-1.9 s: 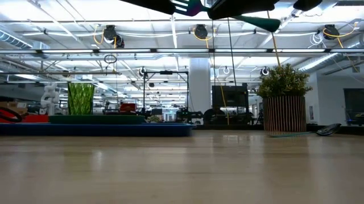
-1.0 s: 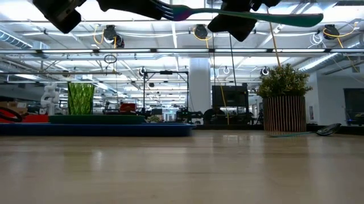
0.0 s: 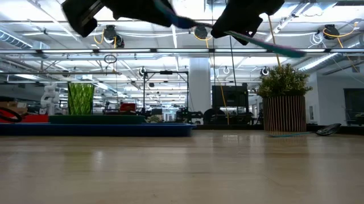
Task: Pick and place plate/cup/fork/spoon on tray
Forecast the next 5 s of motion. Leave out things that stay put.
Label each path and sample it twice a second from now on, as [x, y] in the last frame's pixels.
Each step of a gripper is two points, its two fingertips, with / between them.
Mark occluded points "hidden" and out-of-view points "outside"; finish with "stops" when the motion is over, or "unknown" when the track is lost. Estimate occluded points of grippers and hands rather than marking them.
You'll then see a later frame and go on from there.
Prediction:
iridescent metal fork: [226, 32] [226, 37] [207, 43] [182, 56] [156, 74] [150, 102] [152, 111] [155, 120] [159, 125] stops
robot's left gripper: [177, 20]/[172, 25] outside/[155, 18] outside outside outside outside stops
robot's right gripper: [215, 30]/[215, 31] [215, 37]/[215, 38] [190, 27]/[190, 27] [176, 52]/[176, 52] [153, 72]/[153, 72] [154, 96]/[154, 96] [155, 104]/[155, 104] [157, 115]/[157, 116] [161, 120]/[161, 120] [160, 128]/[160, 128] [159, 125]/[161, 126]

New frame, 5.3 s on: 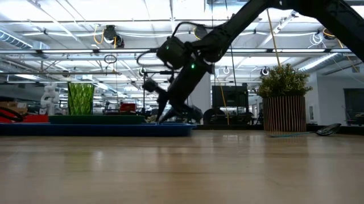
robot's right gripper: [158, 120]/[160, 121] [159, 103]/[161, 104] [161, 117]/[161, 117] [159, 120]/[159, 120] [158, 128]/[158, 128] [160, 129]/[160, 129] [155, 133]/[155, 133] [157, 135]/[157, 135] [159, 130]/[159, 130] [159, 130]/[159, 130] [156, 124]/[156, 124]

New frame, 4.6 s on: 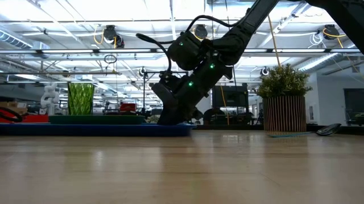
metal spoon with teal handle: [308, 132] [308, 132] [308, 132] [308, 132] [308, 132] [308, 132] [308, 132] [309, 133] [295, 126] [273, 113] [254, 73]
robot's left gripper: outside outside outside outside outside [114, 9]/[119, 6] [114, 12]/[119, 7] [125, 0]/outside [129, 6]/[135, 1] [135, 18]/[142, 15] [154, 16]/[161, 11]
robot's right gripper: [159, 129]/[159, 129] [157, 116]/[157, 116] [192, 82]/[192, 82] [247, 82]/[247, 82] [299, 112]/[297, 112] [310, 118]/[300, 116] [315, 132]/[304, 128] [311, 133]/[311, 133] [299, 127]/[299, 127] [276, 114]/[276, 114] [241, 77]/[241, 77]

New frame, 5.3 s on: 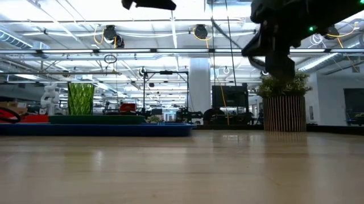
metal spoon with teal handle: [245, 50] [247, 39] [245, 39] [242, 38] [242, 37] [242, 36] [243, 33] [241, 33] [233, 38] [199, 25] [202, 2]
robot's left gripper: [176, 7]/outside [199, 7]/outside [200, 11]/outside [200, 29]/[215, 17] [202, 31]/[218, 20] [210, 31]/[215, 26] [211, 28]/[212, 27] [215, 26]/[215, 26] [203, 27]/[203, 27] [174, 13]/[174, 13] outside
robot's right gripper: [242, 51]/[242, 51] [246, 37]/[246, 37] [243, 39]/[243, 39] [240, 37]/[240, 37] [239, 36]/[239, 36] [239, 36]/[239, 36] [239, 35]/[239, 35] [237, 40]/[238, 31] [231, 37]/[235, 23] [207, 15]/[214, 13] outside

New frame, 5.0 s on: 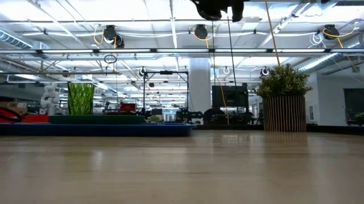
metal spoon with teal handle: [202, 2] hidden hidden hidden hidden hidden hidden hidden hidden hidden [188, 19]
robot's left gripper: outside outside outside outside outside outside outside outside outside outside/[156, 6] [155, 6]/[157, 7]
robot's right gripper: outside outside outside outside outside outside outside outside outside outside [189, 1]/[189, 1]

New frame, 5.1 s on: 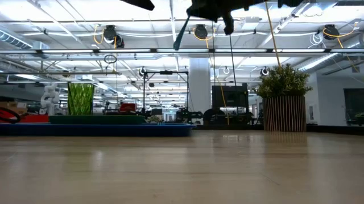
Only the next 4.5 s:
metal spoon with teal handle: [188, 19] [181, 55] [177, 67] [174, 80] [171, 92] [176, 99] [175, 109] [176, 114] [176, 118] [177, 121]
robot's left gripper: [153, 9]/[155, 9] [156, 18]/[157, 17] [137, 25]/[137, 24] [131, 26]/[132, 26] [120, 41]/[120, 41] stops
robot's right gripper: [187, 10]/[187, 10] [178, 50]/[179, 50] [169, 71]/[169, 71] [163, 76]/[163, 76] [169, 88]/[169, 88] [175, 95]/[175, 95] [174, 111]/[174, 111] [174, 116]/[175, 116] [175, 119]/[175, 119] [177, 123]/[177, 123]

